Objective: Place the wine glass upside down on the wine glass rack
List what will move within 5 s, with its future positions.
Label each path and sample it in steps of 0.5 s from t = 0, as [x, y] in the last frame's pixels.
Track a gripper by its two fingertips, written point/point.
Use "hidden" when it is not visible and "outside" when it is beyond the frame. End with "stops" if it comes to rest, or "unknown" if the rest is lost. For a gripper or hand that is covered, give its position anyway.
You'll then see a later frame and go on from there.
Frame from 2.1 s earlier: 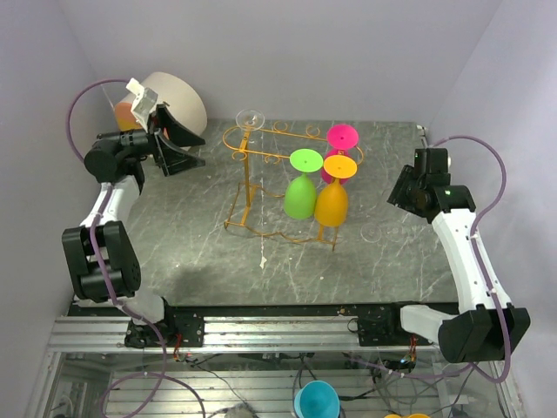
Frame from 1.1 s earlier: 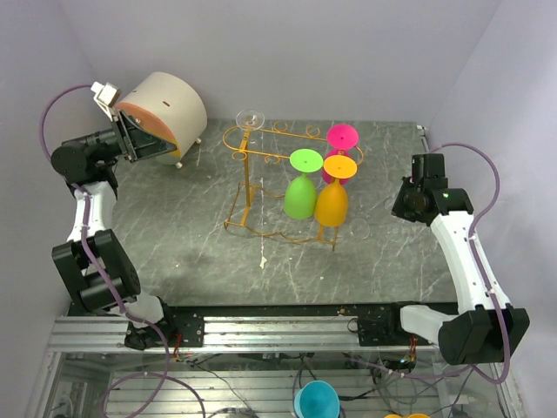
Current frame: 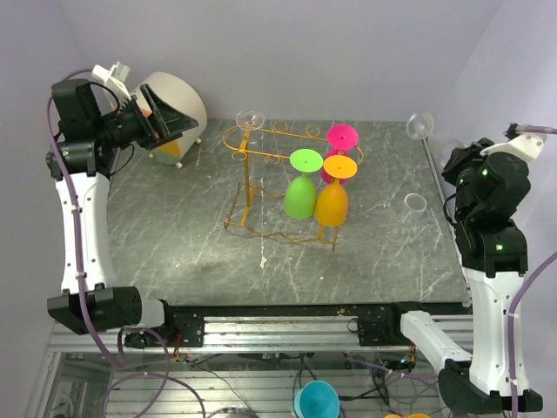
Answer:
clear champagne flute: [440, 148] [396, 72] [295, 71] [247, 89] [239, 97] [237, 96] [233, 95] [227, 107] [221, 128] [217, 166] [221, 199]
robot's left gripper: [181, 133]/[195, 121] [204, 104]/[210, 86] [214, 83]/[220, 67] [222, 80]/[231, 65] [223, 77]/[232, 64] [228, 79]/[234, 68] [233, 78]/[234, 73] [234, 78]/[235, 77] [228, 103]/[230, 105] [226, 156]/[228, 158] [230, 192]/[232, 195]
robot's right gripper: [458, 149]/[461, 151] [422, 81]/[425, 81] [312, 82]/[315, 82] [270, 104]/[273, 104] [260, 110]/[263, 110] [258, 110]/[261, 110] [253, 112]/[256, 112] [223, 141]/[256, 127] [251, 174]/[286, 149] [288, 166]/[327, 149] [289, 160]/[329, 148]

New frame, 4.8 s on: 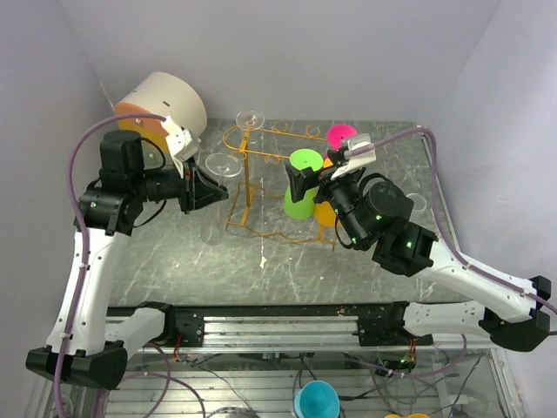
clear champagne flute: [216, 203] [229, 193] [238, 187] [239, 183] [239, 180] [241, 184] stops
robot's left gripper: [227, 191]/[228, 193] [235, 180]/[237, 183] [240, 175]/[242, 177] [244, 169]/[246, 171] [242, 167]/[245, 170] [241, 166]/[245, 170] [239, 167]/[243, 172] [228, 171]/[237, 181] [211, 163]/[232, 182] [203, 173]/[225, 189] [192, 172]/[216, 187]
robot's right gripper: [289, 163]/[328, 150] [290, 160]/[329, 150] [299, 161]/[338, 153] [298, 165]/[337, 157] [316, 163]/[355, 164] [387, 166]/[418, 182] [402, 194]/[431, 213] [410, 210]/[439, 230] [415, 204]/[440, 222] [430, 201]/[447, 218] [419, 206]/[433, 219]

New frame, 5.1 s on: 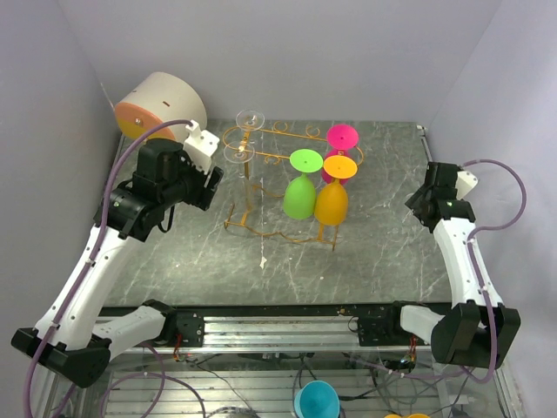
clear wine glass: [409, 211] [407, 209] [406, 195] [410, 162] [412, 121] [386, 94] [334, 95] [282, 95] [260, 105] [257, 99] [252, 93]
robot's left gripper: [193, 173]/[216, 188] [193, 174]/[216, 189] [189, 168]/[212, 185] [190, 163]/[216, 179] [246, 125]/[265, 126] [290, 102]/[301, 88] [275, 93]/[285, 75] [253, 99]/[260, 78] [256, 99]/[261, 78] [257, 87]/[257, 87] [257, 73]/[257, 73]
robot's right gripper: [417, 206]/[432, 218] [418, 209]/[422, 212] [417, 206]/[421, 209] [423, 176]/[426, 179] [444, 122]/[447, 125] [386, 93]/[389, 95] [339, 93]/[342, 94] [304, 102]/[307, 102] [282, 112]/[285, 112] [279, 111]/[282, 111] [262, 116]/[277, 114]

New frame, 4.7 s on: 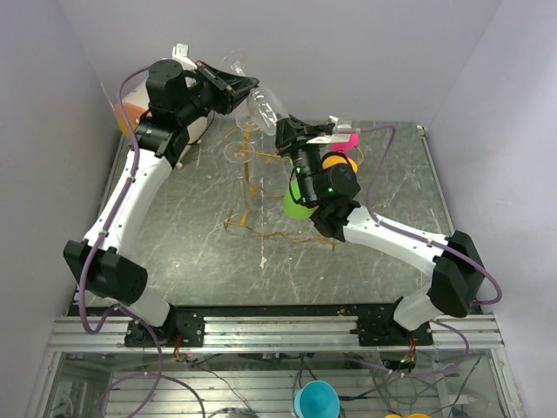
clear wine glass: [257, 97] [249, 90] [238, 110] [242, 154] [250, 166] [259, 178] [266, 185] [267, 184] stops
robot's left gripper: [258, 82]/[258, 82] [251, 67]/[251, 67] [247, 93]/[248, 93] [258, 151]/[258, 151] [276, 184]/[276, 184] [275, 174]/[276, 174] [275, 176]/[275, 176] [274, 178]/[275, 178] [269, 178]/[275, 181] [265, 182]/[274, 186] [255, 188]/[267, 197]
robot's right gripper: [278, 111]/[281, 111] [252, 123]/[284, 118] [274, 144]/[304, 131] [290, 147]/[321, 140] [322, 137]/[353, 138] [327, 145]/[357, 146] [325, 146]/[356, 146] [326, 149]/[358, 148] [327, 151]/[360, 151] [331, 151]/[363, 151] [351, 153]/[384, 162]

